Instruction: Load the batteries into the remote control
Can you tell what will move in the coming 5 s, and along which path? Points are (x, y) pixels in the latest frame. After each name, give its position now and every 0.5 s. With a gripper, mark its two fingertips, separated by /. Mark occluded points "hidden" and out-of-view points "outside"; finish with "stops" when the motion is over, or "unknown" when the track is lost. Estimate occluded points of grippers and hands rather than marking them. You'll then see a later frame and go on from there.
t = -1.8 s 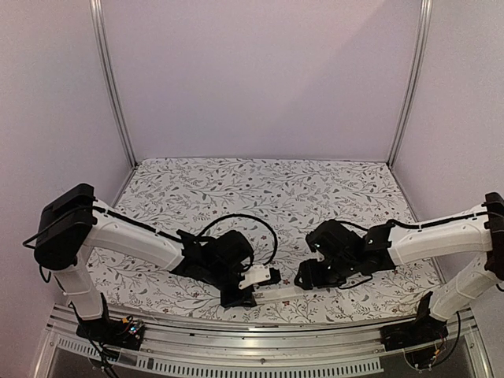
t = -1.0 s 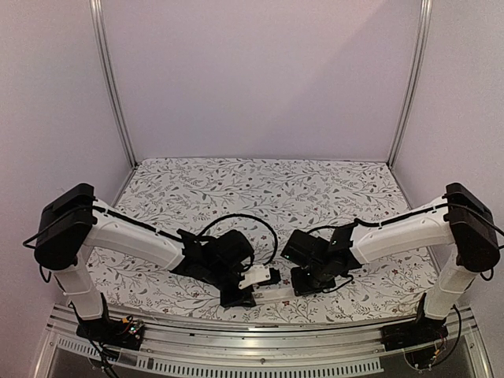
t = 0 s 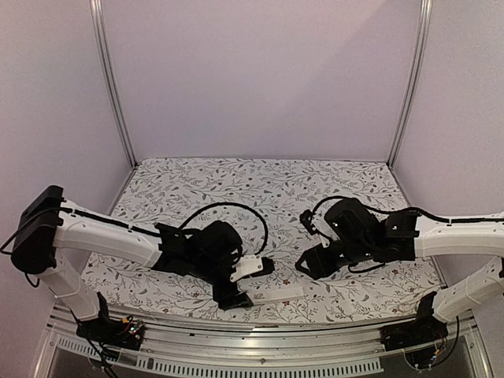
white remote control: (274, 295) (274, 295) (274, 295) (274, 295) (274, 295) (273, 294) (276, 286) (262, 245) (243, 240) stops
robot's left gripper: (248, 279)/(252, 306) (207, 255)/(220, 264) (204, 256)/(217, 263) (201, 250)/(215, 257) (201, 250)/(215, 258) (202, 248)/(216, 256) (192, 239)/(206, 248) (207, 243)/(217, 276) (220, 231)/(229, 275) (224, 234)/(229, 270) (226, 235)/(231, 264)
robot's right gripper: (297, 267)/(312, 258) (261, 305)/(261, 279) (258, 313)/(255, 286) (267, 309)/(265, 286) (275, 305)/(274, 285) (276, 300)/(275, 289) (280, 295)/(279, 286) (266, 249)/(265, 237) (249, 250)/(245, 236) stops

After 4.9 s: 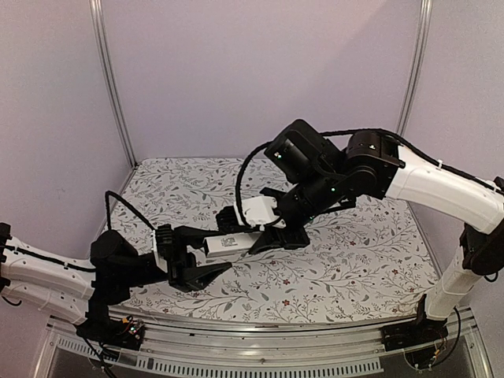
white remote control: (240, 243) (240, 241) (236, 233) (234, 226) (236, 225) (233, 224) (231, 222) (233, 208) stops
robot's left gripper: (226, 235)/(231, 264) (227, 240)/(229, 252) (218, 234)/(222, 246) (210, 223)/(215, 234) (217, 228)/(223, 239) (215, 226)/(221, 237) (214, 226)/(220, 236) (214, 208)/(220, 216) (216, 206)/(222, 212) stops
robot's right gripper: (250, 252)/(246, 239) (250, 252)/(246, 239) (240, 248)/(240, 207) (302, 171)/(309, 172) (298, 205)/(298, 205) (261, 209)/(261, 209) (282, 216)/(286, 215) (271, 216)/(286, 199) (264, 221)/(273, 177) (238, 226)/(240, 195) (242, 209)/(244, 196)

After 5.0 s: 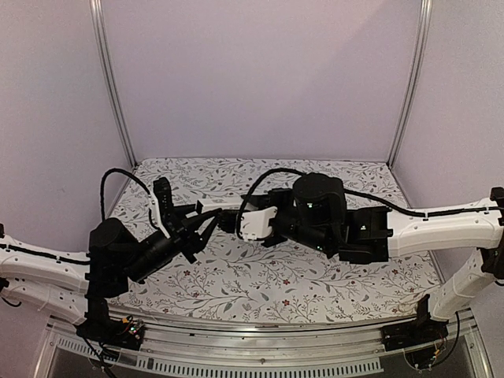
white remote control: (233, 206) (233, 204) (252, 198) (265, 204) (263, 216) (259, 219) (258, 217) (238, 206) (230, 202) (231, 204) (236, 213)
robot's left gripper: (216, 205)/(222, 211) (214, 202)/(221, 209) (182, 180)/(207, 201) (188, 188)/(210, 215) (236, 198)/(238, 231) (245, 192)/(246, 206) (247, 196)/(248, 202) (220, 182)/(224, 183) (216, 184)/(220, 184) (216, 187)/(219, 186) (220, 195)/(222, 193)
robot's right gripper: (242, 209)/(244, 196) (241, 205)/(243, 194) (249, 212)/(252, 201) (267, 231)/(270, 225) (265, 236)/(263, 228) (262, 239)/(260, 230) (260, 237)/(259, 218) (240, 210)/(259, 181) (218, 212)/(243, 181) (225, 207)/(239, 192) (231, 213)/(237, 205)

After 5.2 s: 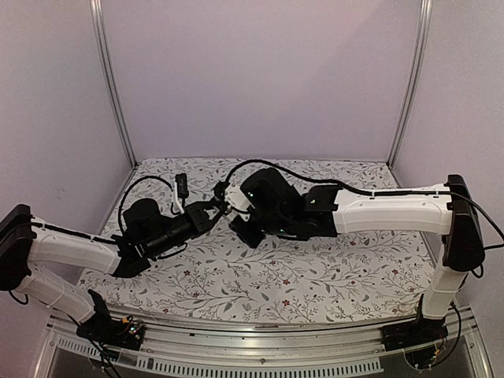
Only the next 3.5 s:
white remote control: (238, 217) (248, 242) (250, 245) (257, 257) (271, 269) stops
robot's left gripper: (223, 206)/(226, 204) (232, 233)/(234, 230) (233, 236)/(235, 232) (234, 254)/(240, 244) (210, 247)/(221, 232) (183, 221)/(199, 208) (139, 201)/(162, 187) (111, 215)/(136, 199)
robot's right gripper: (235, 224)/(241, 216) (242, 249)/(248, 243) (242, 252)/(249, 246) (252, 266)/(258, 260) (267, 277)/(273, 271) (263, 286)/(285, 264) (311, 183)/(338, 178) (392, 190)/(416, 202)

